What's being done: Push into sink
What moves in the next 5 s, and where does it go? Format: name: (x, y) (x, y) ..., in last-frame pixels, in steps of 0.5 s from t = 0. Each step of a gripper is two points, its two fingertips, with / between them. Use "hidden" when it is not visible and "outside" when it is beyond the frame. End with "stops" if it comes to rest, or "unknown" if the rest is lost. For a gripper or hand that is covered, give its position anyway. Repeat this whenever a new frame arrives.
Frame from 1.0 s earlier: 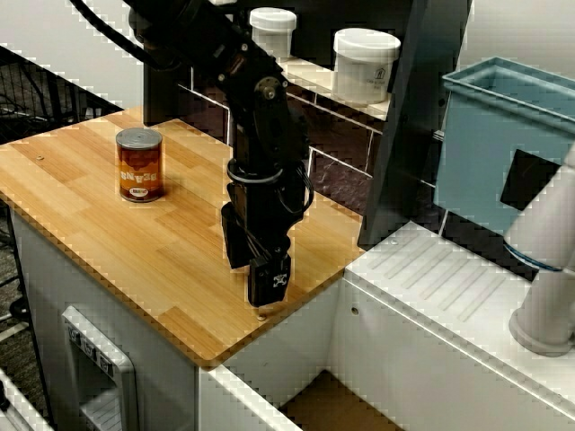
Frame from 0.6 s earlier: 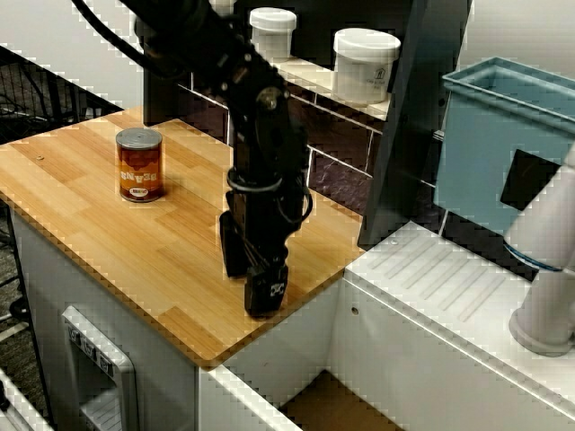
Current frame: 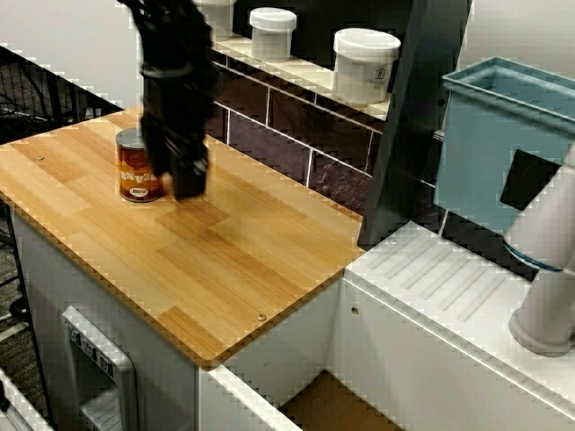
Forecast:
orange can of beans: (140, 165) (140, 165) (140, 165) (142, 166) (152, 171) (197, 189) (220, 195) (244, 201) (267, 207) (290, 237) (314, 267)
black robot gripper: (159, 174)/(188, 197) (107, 119)/(136, 138) (72, 78)/(100, 94) (68, 113)/(93, 128) (95, 145)/(118, 167) (136, 168)/(160, 189) (156, 169)/(181, 188) (175, 170)/(202, 188) (195, 171)/(223, 188) (229, 198)/(259, 218) (262, 225)/(295, 248)

